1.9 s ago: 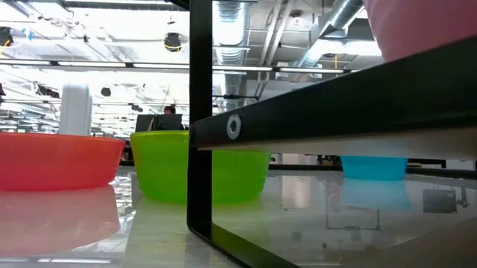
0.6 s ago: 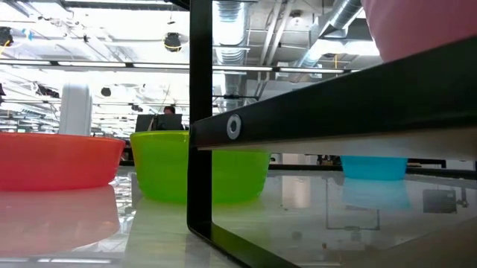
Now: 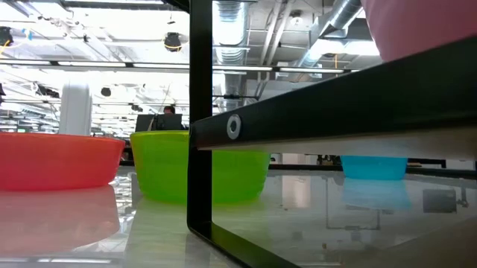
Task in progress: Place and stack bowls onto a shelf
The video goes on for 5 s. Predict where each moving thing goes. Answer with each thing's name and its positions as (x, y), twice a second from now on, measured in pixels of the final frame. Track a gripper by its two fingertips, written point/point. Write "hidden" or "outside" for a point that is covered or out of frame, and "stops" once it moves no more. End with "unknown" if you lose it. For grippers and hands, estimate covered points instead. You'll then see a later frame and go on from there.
blue bowl: (374, 159) (374, 159) (374, 159) (374, 159) (357, 136) (344, 54) hidden hidden hidden hidden hidden
robot's left gripper: (192, 14)/(191, 8) (188, 17)/(186, 12) stops
robot's right gripper: outside (360, 85)/(361, 85) (343, 151)/(345, 148) (353, 178)/(355, 175) (346, 159)/(346, 158) outside/(387, 0) outside outside outside outside outside

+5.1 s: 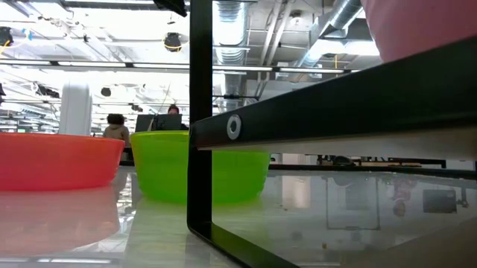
dark green bowl: hidden hidden hidden hidden hidden hidden (217, 52) (237, 5) (233, 3) (230, 0) (239, 1)
robot's left gripper: (187, 16)/(185, 7) (192, 56)/(184, 46) (214, 81)/(206, 75) (218, 111)/(209, 107) (210, 151)/(201, 151) (201, 137)/(201, 137) (192, 53)/(192, 53) outside outside outside outside
robot's right gripper: outside outside outside outside outside (448, 20)/(432, 27) outside outside outside outside outside

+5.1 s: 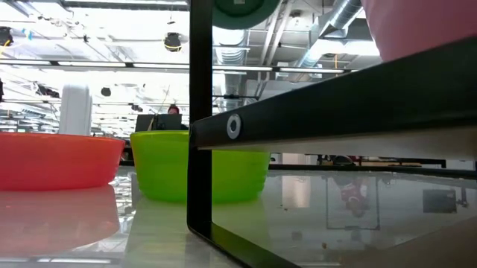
dark green bowl: (241, 2) (243, 0) (254, 0) (268, 0) (265, 2) (291, 9) hidden hidden hidden hidden hidden
pink bowl: (443, 22) (443, 22) (443, 22) (443, 22) (443, 22) (443, 22) (443, 22) (441, 22) (426, 23) (421, 24) (421, 24)
robot's left gripper: outside outside outside outside outside outside outside (207, 2)/(210, 3) (204, 4)/(206, 5) stops

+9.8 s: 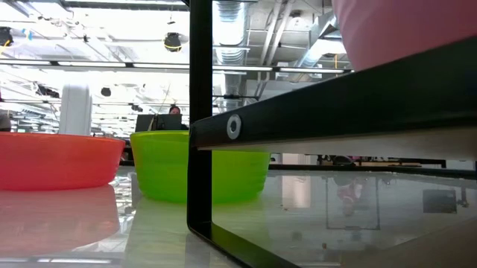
red-orange bowl: (48, 161) (48, 161) (48, 161) (48, 161) (48, 161) (48, 161) (48, 161) (44, 161) (53, 153) (127, 105) (221, 31)
robot's left gripper: (200, 11)/(203, 11) (200, 11)/(203, 11) (200, 11)/(203, 11) (200, 12)/(203, 10) (181, 10)/(182, 0) (142, 95)/(139, 92) (117, 135)/(101, 134) (111, 143)/(95, 143) (86, 170)/(85, 171) (157, 105)/(157, 105) (217, 52)/(217, 52)
robot's right gripper: outside outside outside outside outside (325, 17)/(320, 24) (325, 32)/(320, 38) (327, 28)/(322, 36) (332, 24)/(327, 32) (334, 9)/(325, 17) outside

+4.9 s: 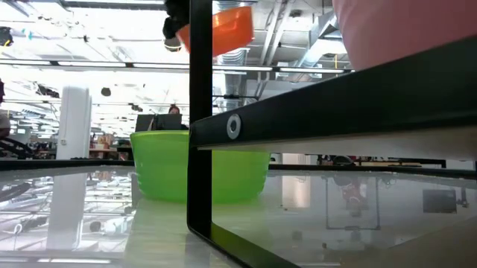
red-orange bowl: (217, 33) (236, 24) (232, 24) (221, 31) (217, 24) (240, 28) (264, 33) (270, 26) (282, 29) (304, 42) hidden
robot's left gripper: (213, 51)/(213, 51) (237, 51)/(237, 51) (239, 54)/(239, 54) (232, 62)/(232, 62) (232, 54)/(232, 54) (249, 64)/(249, 64) (261, 63)/(261, 63) (267, 52)/(267, 52) (267, 57)/(266, 45) (262, 31)/(261, 8) (262, 7)/outside
robot's right gripper: outside outside outside outside outside (304, 14)/(284, 16) (316, 29)/(295, 29) (322, 36)/(321, 36) (324, 37)/(323, 37) (348, 36)/(347, 36) outside

